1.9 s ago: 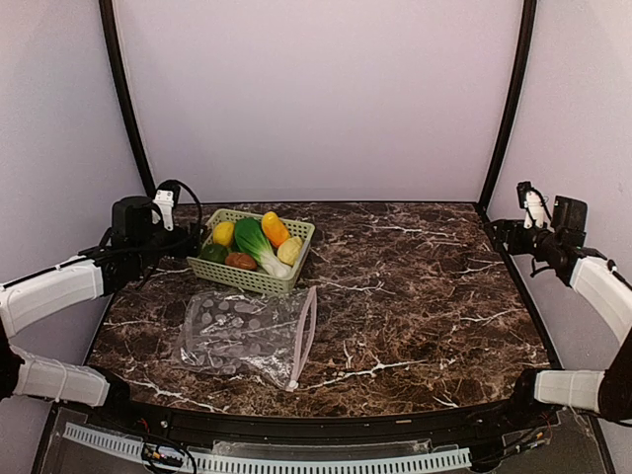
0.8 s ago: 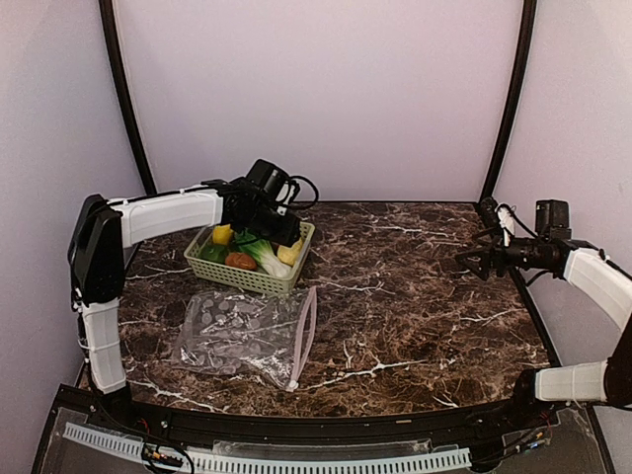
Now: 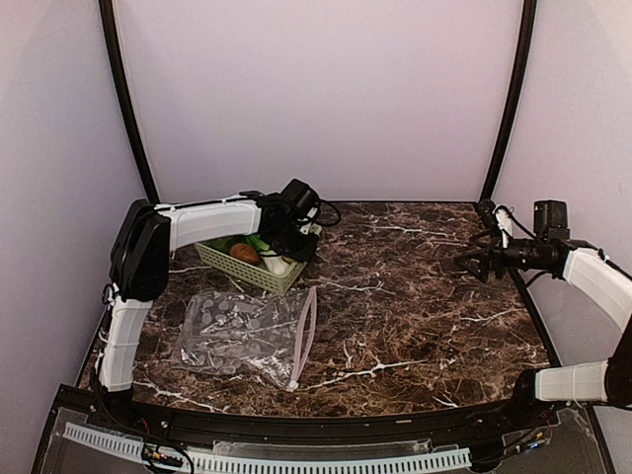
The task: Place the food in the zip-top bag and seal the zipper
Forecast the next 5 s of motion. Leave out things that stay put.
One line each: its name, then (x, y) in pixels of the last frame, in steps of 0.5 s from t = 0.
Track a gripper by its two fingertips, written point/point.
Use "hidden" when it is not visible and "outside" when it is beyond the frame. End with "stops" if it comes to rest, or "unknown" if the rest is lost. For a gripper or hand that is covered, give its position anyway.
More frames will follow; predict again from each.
light green plastic basket: (259, 252) (338, 263) (376, 275) (396, 282) stops
clear zip-top bag: (248, 335) (252, 348) (258, 351) (262, 353) (262, 353) (260, 355) (253, 358) (245, 338) (268, 276) stops
orange-yellow mango: hidden (370, 265) (407, 277) (427, 283) (427, 283) (427, 283) (427, 283) (427, 283) (427, 283) (427, 284) (422, 259)
bok choy: (265, 251) (335, 274) (377, 281) (400, 284) stops
pale yellow wrinkled vegetable: (294, 253) hidden hidden (417, 311) stops
brown potato: (245, 254) hidden hidden hidden (372, 281) stops
yellow lemon: hidden (320, 228) (370, 242) (398, 250) stops
round dark green vegetable: (223, 244) hidden hidden (368, 258) stops
robot's left gripper: (306, 257)/(310, 258) (366, 289)/(369, 292) (411, 327)/(413, 331) (418, 313)/(425, 334) (351, 287)/(375, 335) (313, 335)/(331, 353) (301, 353)/(310, 361) (280, 318)/(281, 319) (291, 260)/(291, 261) (291, 265)/(292, 265) (294, 260)/(294, 261)
robot's right gripper: (456, 260)/(470, 240) (460, 253)/(480, 237) (470, 241)/(496, 228) (470, 240)/(496, 228) (466, 243)/(490, 230) (463, 247)/(486, 234) (462, 249)/(485, 235) (445, 242)/(459, 229) (419, 258)/(431, 245) (420, 277)/(431, 266) (424, 265)/(431, 258)

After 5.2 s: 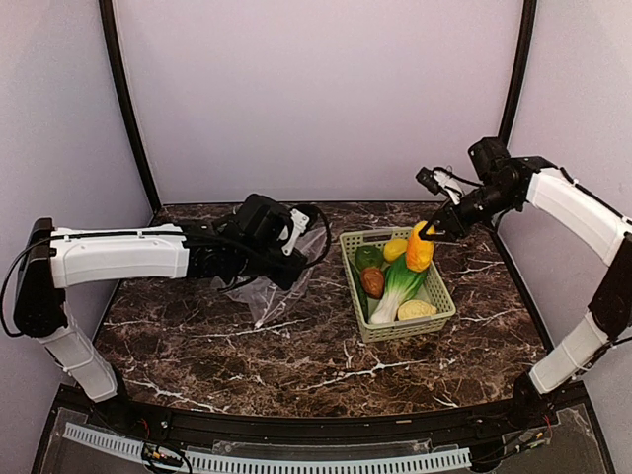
clear zip-top bag: (271, 272) (296, 261) (300, 259) (306, 270) (306, 266) (307, 262) (303, 260) (302, 260) (303, 260) (313, 226) (305, 231)
orange-yellow mango: (420, 247) (390, 205) (364, 200) (357, 208) (345, 217) (322, 246) (294, 285) (293, 286) (295, 286) (314, 256) (304, 261)
robot's left gripper: (301, 263)/(302, 263) (336, 241)/(337, 241) (342, 234)/(342, 233) (337, 232)/(338, 232) (331, 230)/(332, 230) (326, 217)/(326, 217) (325, 222)/(325, 222) (326, 228)/(327, 228) (327, 232)/(328, 232) (308, 218)/(309, 218) (283, 211)/(284, 211)
robot's right gripper: (421, 236)/(427, 229) (404, 185)/(404, 180) (375, 181)/(375, 179) (364, 194)/(370, 193) (346, 208)/(355, 202) (331, 226)/(341, 220) (350, 200)/(366, 190) (347, 225)/(362, 219) (338, 228)/(350, 223) (334, 181)/(335, 181) (326, 175)/(328, 174)

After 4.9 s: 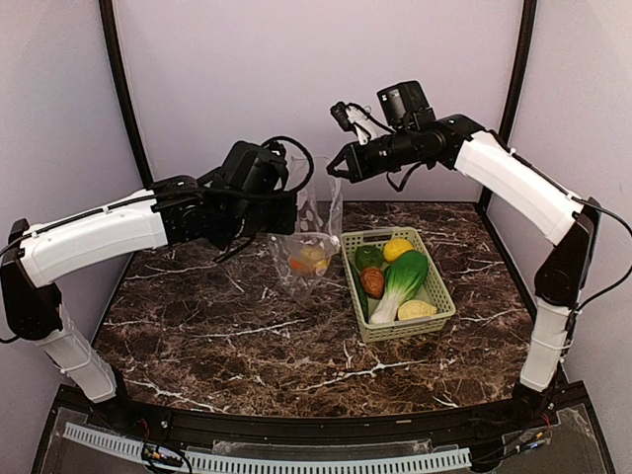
clear zip-top bag: (307, 228) (296, 243) (285, 258) (275, 273) (275, 264) (278, 257) (279, 259) (280, 260) (282, 260) (291, 257) (306, 253)
orange-yellow mango: (308, 260) (289, 267) (270, 274) (252, 280) (255, 279) (262, 281) (262, 281) (264, 281) (264, 281) (273, 281) (295, 281)
bok choy: (400, 284) (400, 284) (400, 284) (400, 284) (400, 284) (400, 284) (398, 284) (398, 264) (399, 223) (385, 178) (354, 153)
robot's left gripper: (287, 207)/(288, 207) (256, 191)/(257, 191) (247, 193)/(247, 193) (300, 258)/(300, 258) (303, 243)/(303, 243) (300, 234)/(301, 234) (301, 237)/(301, 237) (301, 245)/(301, 245) (306, 241)/(306, 241) (316, 231)/(317, 231) (329, 218)/(330, 218)
robot's right gripper: (330, 170)/(330, 170) (310, 182)/(319, 177) (370, 210)/(378, 196) (398, 252)/(407, 241) (398, 271)/(418, 269) (396, 271)/(419, 279) (388, 264)/(411, 271) (391, 277)/(402, 280) (401, 215)/(404, 216) (390, 149)/(392, 149) (356, 134)/(358, 134)

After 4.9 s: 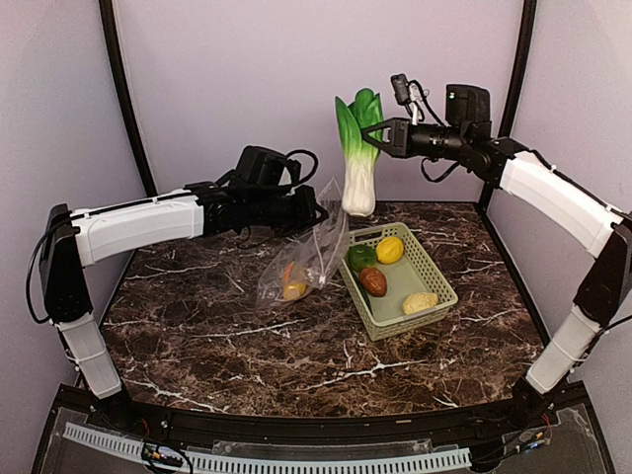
clear zip-top bag: (305, 252) (308, 256) (309, 259) (303, 258) (297, 255) (288, 259) (287, 257) (281, 257) (282, 251) (289, 251) (287, 253)
orange-yellow mango: (294, 281) (297, 281) (294, 288) (286, 287) (281, 280) (270, 280) (268, 274) (264, 271) stops
bok choy: (359, 152) (341, 155) (346, 162) (330, 173) (319, 192) (316, 209) (313, 213) (315, 223) (322, 197) (317, 225) (310, 254)
robot's left gripper: (327, 217)/(328, 217) (332, 217)/(333, 216) (323, 213)/(324, 213) (317, 210)/(317, 210) (301, 204)/(302, 203) (295, 209)/(295, 209) (294, 209)/(295, 209) (299, 210)/(300, 210) stops
robot's right gripper: (362, 133)/(364, 133) (344, 136)/(346, 137) (349, 150)/(351, 150) (326, 156)/(328, 155) (319, 175)/(321, 174) (318, 198)/(326, 192) (328, 193)/(341, 173) (311, 196)/(323, 185) (329, 179)/(329, 179) (312, 211)/(313, 210) (318, 226)/(328, 202)

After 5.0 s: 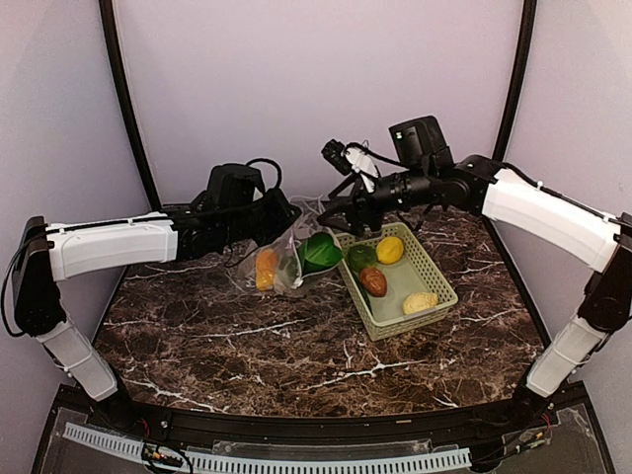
clear zip-top bag: (287, 253) (288, 254) (288, 256) (295, 245) (307, 218) (298, 221) (292, 229) (268, 225) (258, 245) (265, 271) (264, 275)
orange-yellow mango: (266, 269) (267, 269) (267, 270) (276, 266) hidden hidden (312, 254) (286, 249) (255, 252) (244, 258) (243, 260)
bok choy: (310, 256) (313, 260) (314, 263) (314, 250) (310, 231) (298, 242) (283, 254) (253, 250) (250, 265) (261, 286) (260, 288)
robot's left gripper: (300, 213)/(300, 212) (304, 216)/(304, 215) (305, 219)/(306, 219) (300, 218)/(301, 218) (280, 188)/(280, 188) (277, 198)/(278, 197) (261, 188)/(261, 188) (255, 177)/(255, 177) (267, 210)/(268, 210) (284, 246)/(285, 246) (285, 247)/(285, 247)
robot's right gripper: (320, 221)/(332, 199) (334, 233)/(343, 227) (331, 233)/(339, 228) (339, 243)/(340, 243) (325, 184)/(325, 184) (319, 188)/(319, 188) (306, 185)/(310, 183) (396, 174)/(402, 164) (400, 247)/(406, 238) (413, 288)/(419, 272) (420, 304)/(424, 282)

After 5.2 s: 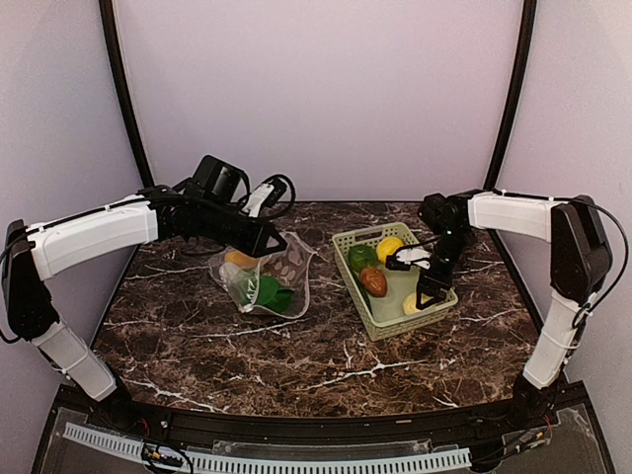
clear zip-top bag: (264, 275) (264, 275) (259, 268) (262, 252) (266, 249) (261, 247) (252, 239) (251, 247) stops
orange-yellow mango: (243, 260) (243, 260) (241, 257) (239, 251) (237, 249) (234, 251) (234, 248) stops
bok choy: (260, 288) (260, 288) (257, 282) (257, 272) (260, 269) (256, 268) (250, 261) (250, 268) stops
pale yellow wrinkled vegetable: (421, 303) (415, 294) (344, 253) (304, 236) (293, 235) (282, 232) (267, 226) (271, 241) stops
brown potato: (373, 281) (373, 281) (373, 281) (373, 281) (373, 281) (373, 281) (373, 281) (373, 281) (373, 281) (374, 282) (383, 263)
robot's left gripper: (285, 247)/(285, 247) (284, 246)/(285, 246) (275, 239)/(275, 239) (281, 209)/(282, 208) (282, 214)/(282, 214) (268, 210)/(268, 210) (245, 199)/(245, 199) (251, 215)/(251, 214) stops
robot's right gripper: (420, 307)/(423, 288) (414, 303)/(417, 287) (348, 260)/(346, 243) (303, 248)/(306, 238) (286, 239)/(299, 227) (266, 235)/(283, 215) (313, 209)/(329, 179) (365, 266)/(377, 244) (370, 278)/(383, 261) (368, 290)/(382, 276) (378, 274)/(389, 260)

